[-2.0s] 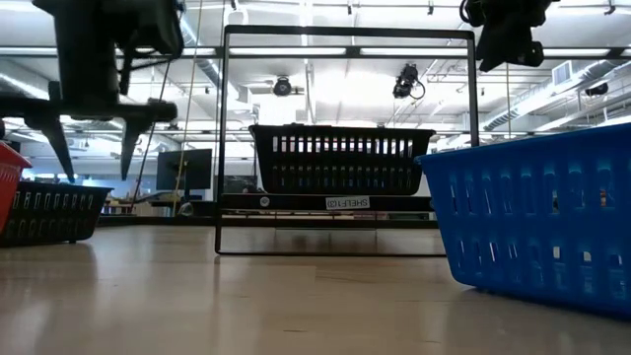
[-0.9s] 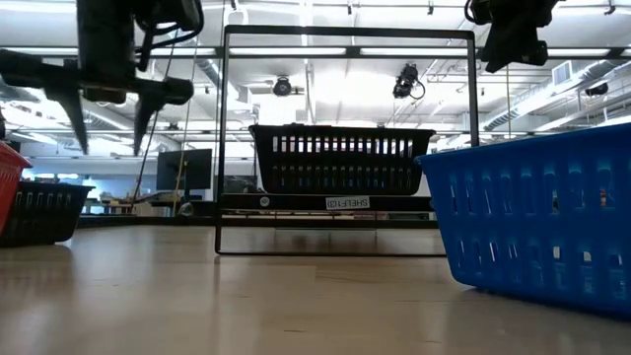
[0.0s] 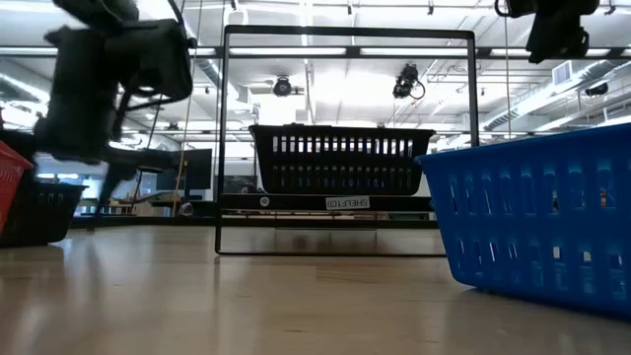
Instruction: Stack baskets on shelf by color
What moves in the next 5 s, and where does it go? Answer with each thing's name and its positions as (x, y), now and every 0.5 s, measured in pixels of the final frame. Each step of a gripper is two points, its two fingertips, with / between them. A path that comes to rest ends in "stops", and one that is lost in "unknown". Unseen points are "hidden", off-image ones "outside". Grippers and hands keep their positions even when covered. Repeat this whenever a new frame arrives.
black plastic basket: (33, 215) (79, 202) (201, 80) (266, 60) (318, 66) (331, 69) (331, 84) (337, 143) (337, 155) stops
robot's left gripper: (29, 230)/(88, 232) (142, 210)/(144, 209) (207, 78)/(207, 78) (247, 23)/(247, 23) (307, 55)/(307, 55) (302, 64)/(302, 63) (308, 73)/(306, 68) (315, 72)/(312, 57) (291, 81)/(290, 63) (270, 35)/(271, 22) (252, 27)/(254, 16)
robot's right gripper: (529, 52)/(531, 64) (527, 51)/(529, 63) (514, 57)/(519, 67) (489, 56)/(497, 66) (481, 65)/(489, 75) (480, 61)/(488, 72) (480, 61)/(488, 72) (480, 61)/(488, 72) (505, 65)/(516, 76) (575, 66)/(595, 82) outside

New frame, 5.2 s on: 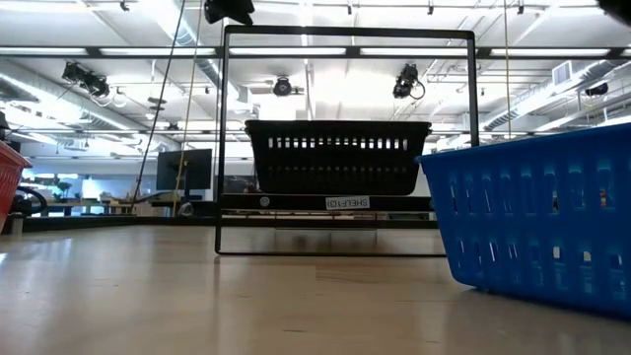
black plastic basket: hidden hidden hidden hidden hidden hidden hidden hidden hidden (395, 50) (372, 67)
robot's left gripper: (252, 25)/(254, 13) (227, 34)/(226, 20) (146, 0)/outside outside outside outside outside outside outside outside outside
robot's right gripper: outside outside outside outside outside outside outside outside (506, 45)/(506, 45) (390, 30)/(390, 30) (369, 45)/(369, 46)

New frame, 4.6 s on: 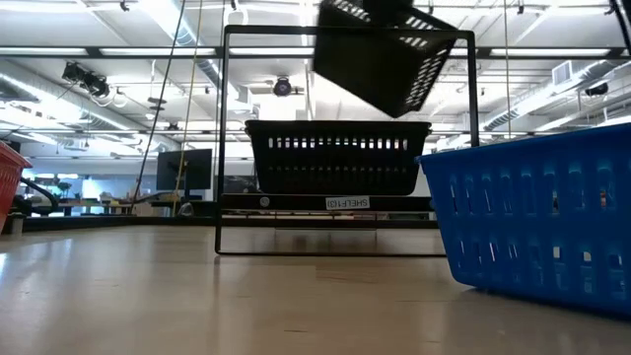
black plastic basket: (383, 54) (369, 70) (348, 119) (335, 149) stops
blue plastic basket: (552, 219) (552, 219) (552, 219) (552, 219) (552, 219) (552, 219) (552, 219) (552, 219) (566, 219) (618, 195) (593, 105)
robot's right gripper: (380, 27)/(380, 27) (366, 42)/(366, 43) (351, 39)/(350, 46) (353, 38)/(350, 63) (438, 17)/(439, 39) outside (629, 29)/outside outside outside outside outside

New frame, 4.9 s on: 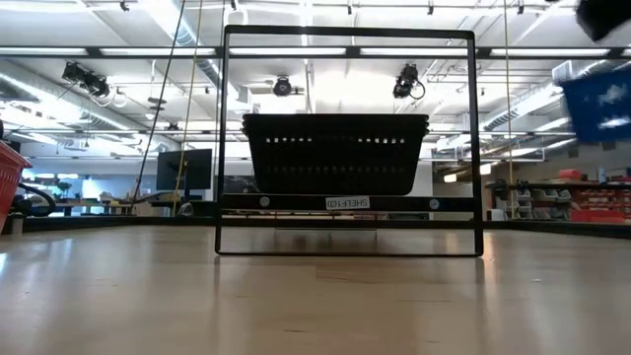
blue plastic basket: (611, 105) (518, 105) (425, 106) (332, 106) (331, 112) hidden hidden hidden hidden hidden hidden
robot's right gripper: outside (521, 76)/(521, 77) (389, 95)/(389, 96) (349, 124)/(349, 125) (347, 137)/(347, 138) (349, 142)/(347, 148) (361, 64)/(364, 80) (422, 34)/(436, 51) (498, 28)/(522, 45) outside outside

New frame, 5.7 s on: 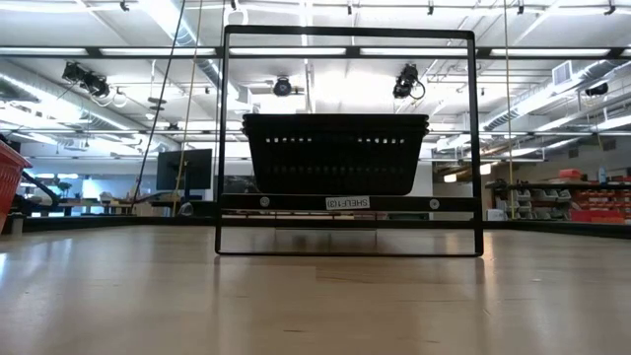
red plastic basket: (5, 185) hidden hidden hidden (306, 12) (341, 82) (331, 123) (331, 126) hidden hidden hidden
robot's left gripper: outside outside outside outside outside (349, 81)/(349, 81) (339, 131)/(339, 131) (327, 146)/(327, 145) (333, 150)/(333, 149) (333, 157)/(333, 157) (322, 157)/(322, 157)

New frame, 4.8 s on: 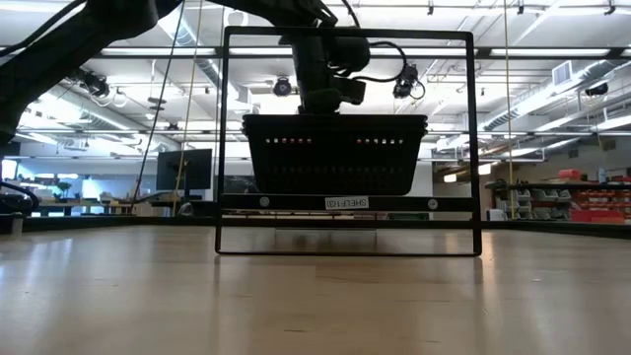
robot's left gripper: (327, 158)/(328, 158) (330, 110)/(330, 108) outside outside outside outside outside outside outside outside outside
robot's right gripper: outside outside outside outside/(503, 18) outside outside outside outside outside outside outside

